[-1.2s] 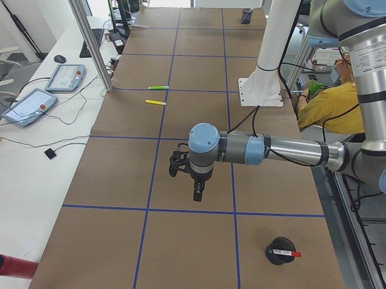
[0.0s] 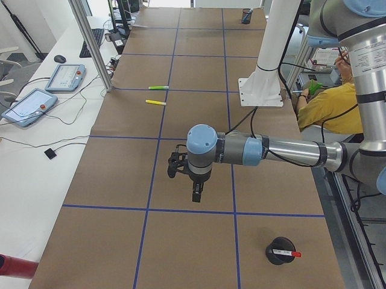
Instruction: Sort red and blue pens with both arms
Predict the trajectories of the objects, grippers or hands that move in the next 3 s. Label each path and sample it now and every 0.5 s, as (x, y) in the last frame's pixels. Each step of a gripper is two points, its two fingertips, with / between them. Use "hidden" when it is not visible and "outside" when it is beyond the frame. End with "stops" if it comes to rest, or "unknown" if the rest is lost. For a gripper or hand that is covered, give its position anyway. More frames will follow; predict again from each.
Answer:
robot's left gripper: (197, 198)/(199, 178) (194, 196)/(196, 175) (192, 196)/(193, 175) (190, 195)/(192, 175) stops

